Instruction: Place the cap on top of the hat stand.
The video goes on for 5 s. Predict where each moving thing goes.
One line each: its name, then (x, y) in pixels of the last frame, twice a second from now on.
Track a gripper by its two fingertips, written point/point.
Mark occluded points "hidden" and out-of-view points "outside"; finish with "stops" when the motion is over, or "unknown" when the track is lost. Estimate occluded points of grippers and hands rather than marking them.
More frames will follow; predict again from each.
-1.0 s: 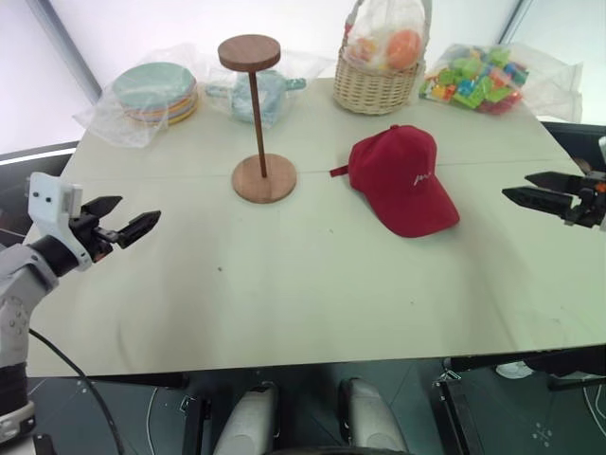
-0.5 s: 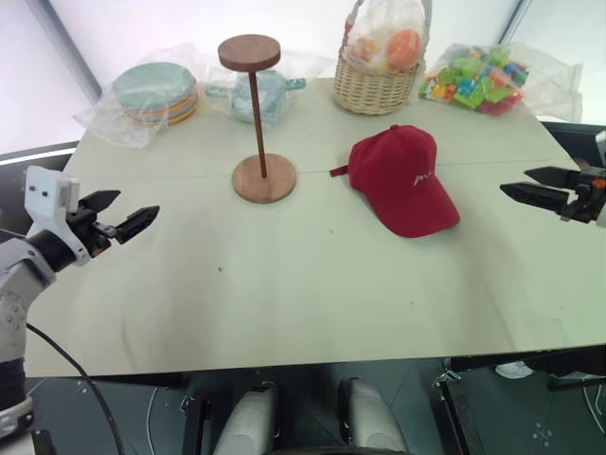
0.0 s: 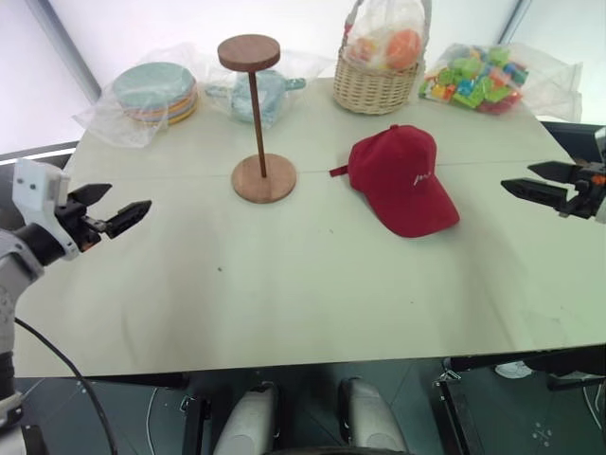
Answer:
red baseball cap: (401, 179) (401, 179) (401, 179) (401, 179) (392, 176) (384, 126) (391, 58) hidden (221, 26) (240, 75) (240, 93)
left gripper: (113, 185)/(151, 201) (141, 178)/(170, 207) (173, 186)/(194, 220) (182, 205)/(202, 237) (176, 209)/(200, 241) (163, 197)/(189, 228) (137, 160)/(169, 190) (119, 137)/(154, 166) (112, 150)/(148, 178) (120, 149)/(155, 176) (130, 145)/(164, 173)
right gripper: (527, 167)/(501, 182) (524, 169)/(497, 185) (489, 175)/(476, 214) (448, 199)/(456, 235) (415, 200)/(421, 220) (407, 157)/(409, 162) (381, 56)/(383, 60) (302, 15)/(305, 18) (246, 56)/(249, 66) (254, 110)/(256, 118) (249, 132)/(252, 139)

